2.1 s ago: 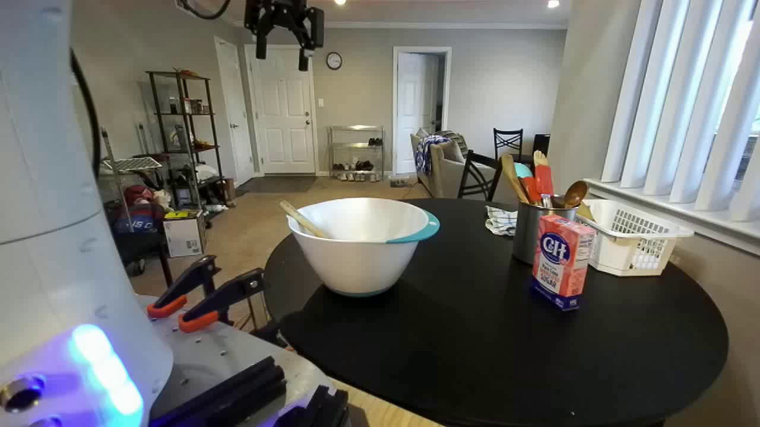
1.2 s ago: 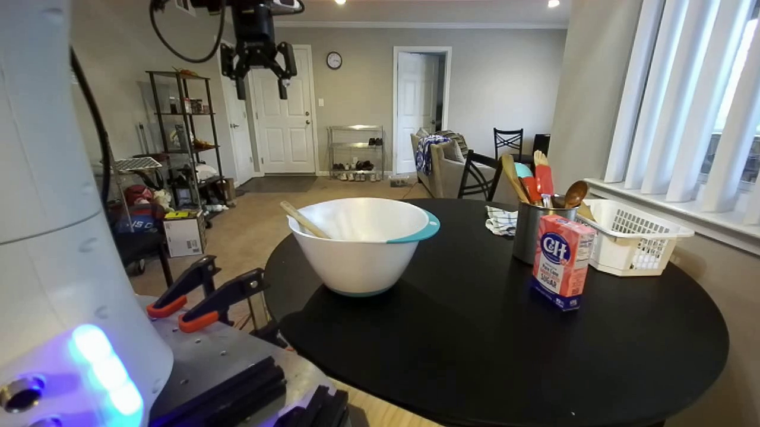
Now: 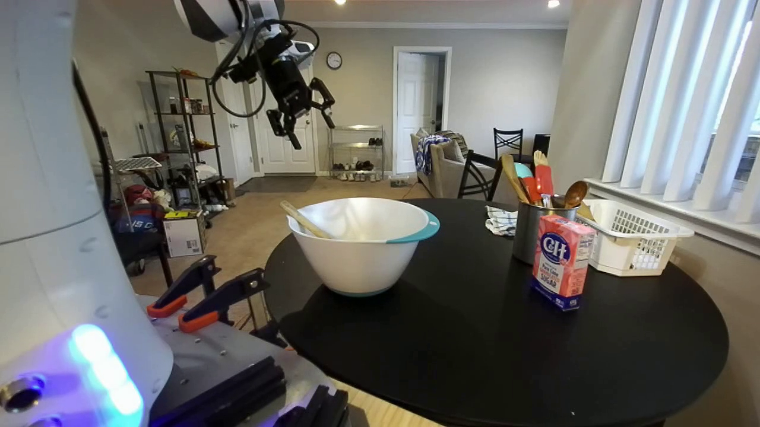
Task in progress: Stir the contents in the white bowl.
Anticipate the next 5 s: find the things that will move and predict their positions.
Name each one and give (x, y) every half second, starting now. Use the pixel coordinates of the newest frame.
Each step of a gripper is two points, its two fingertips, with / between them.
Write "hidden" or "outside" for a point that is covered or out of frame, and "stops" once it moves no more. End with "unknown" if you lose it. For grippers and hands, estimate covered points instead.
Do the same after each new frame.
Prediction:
gripper: (331, 128)/(301, 148) (328, 119)/(303, 148) (312, 143)/(292, 173) (310, 173)/(288, 200) (306, 173)/(283, 196) (307, 175)/(285, 199) (312, 182)/(289, 209) stops

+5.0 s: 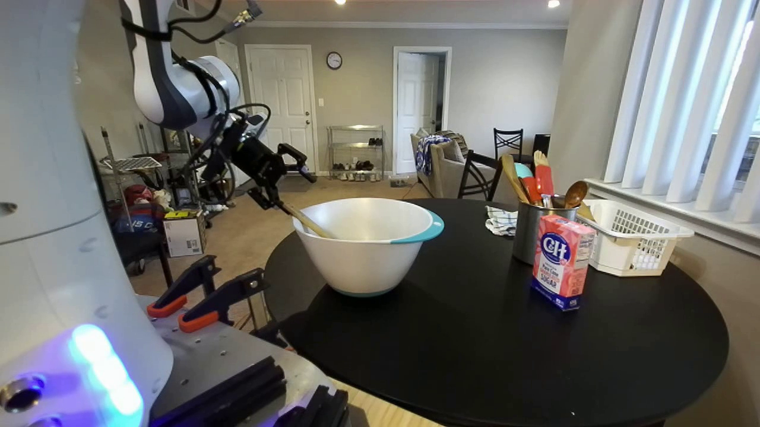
wooden slotted spoon: (327, 237) (329, 235) (332, 234) (334, 233) (337, 226) (338, 220) (333, 219) (329, 219) (328, 218) (328, 212) (329, 199)
gripper: (314, 182)/(293, 211) (314, 188)/(298, 209) (307, 199)/(302, 205) (304, 201)/(302, 205) (312, 184)/(310, 187) (318, 172)/(315, 174) (319, 169)/(317, 170) (314, 169)/(314, 170) (314, 169)/(313, 169) (311, 166)/(310, 166) (321, 146)/(322, 146)

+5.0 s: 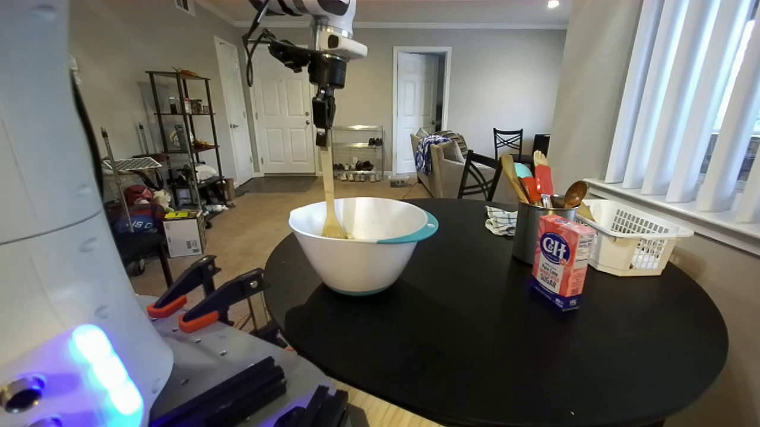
wooden slotted spoon: (329, 199) (328, 200) (334, 206) (342, 208) (349, 210) (352, 210) (360, 215) (348, 215) (337, 215) (328, 214) (333, 209)
white bowl with teal trim: (360, 243) (344, 241) (334, 240) stops
gripper: (321, 146)/(322, 146) (314, 146)/(316, 146) (322, 156)/(324, 155) (337, 158)/(339, 157) (351, 162)/(353, 161) (355, 163)/(357, 162) (369, 165)/(370, 165) (360, 165)/(361, 165) (346, 165)/(347, 164) (336, 162)/(338, 162) (338, 157)/(341, 156)

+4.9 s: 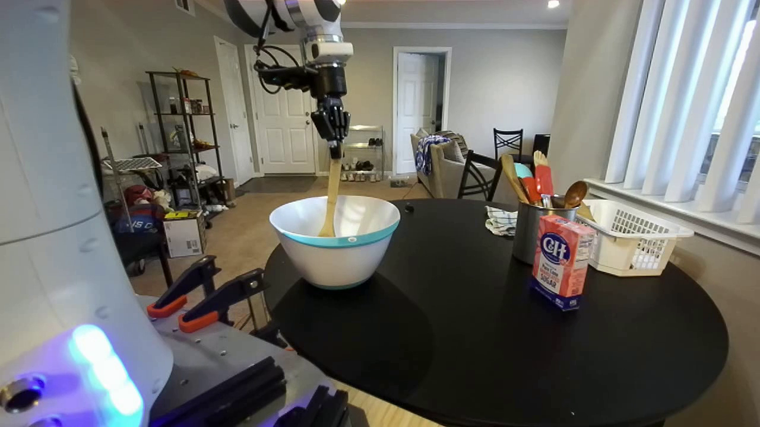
wooden slotted spoon: (330, 210) (340, 206) (353, 208) (349, 213) (338, 214) (329, 211) (332, 211) (341, 212) (350, 213) (341, 213) (324, 212)
gripper: (337, 158)/(339, 158) (343, 155)/(345, 154) (353, 157)/(355, 156) (351, 162)/(353, 162) (341, 165)/(343, 165) (329, 162)/(331, 162) (337, 158)/(339, 157) (351, 159)/(353, 159) (354, 162)/(357, 161) (343, 163)/(346, 163) (327, 162)/(329, 162)

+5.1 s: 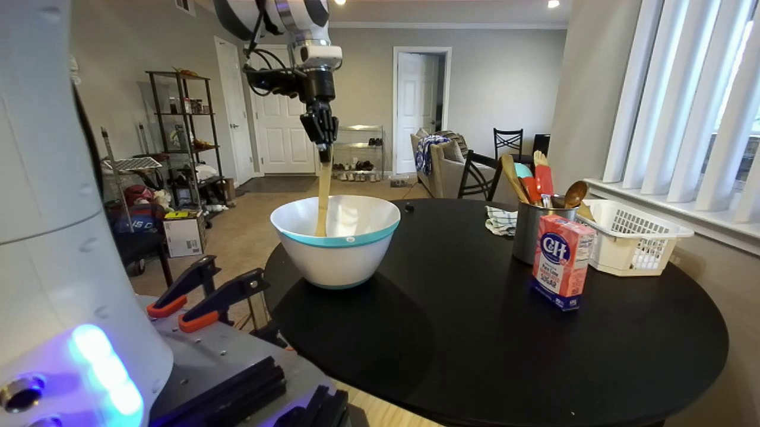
wooden slotted spoon: (322, 212) (330, 207) (346, 206) (339, 207) (328, 207) (318, 208) (328, 201) (352, 200) (347, 207) (333, 213) (319, 212)
gripper: (327, 162)/(329, 162) (332, 157)/(334, 156) (342, 156)/(345, 156) (347, 160)/(350, 160) (331, 162)/(333, 162) (321, 157)/(323, 157) (327, 151)/(329, 150) (346, 147)/(348, 146) (352, 151)/(354, 151) (330, 163)/(333, 163) (310, 162)/(312, 162)

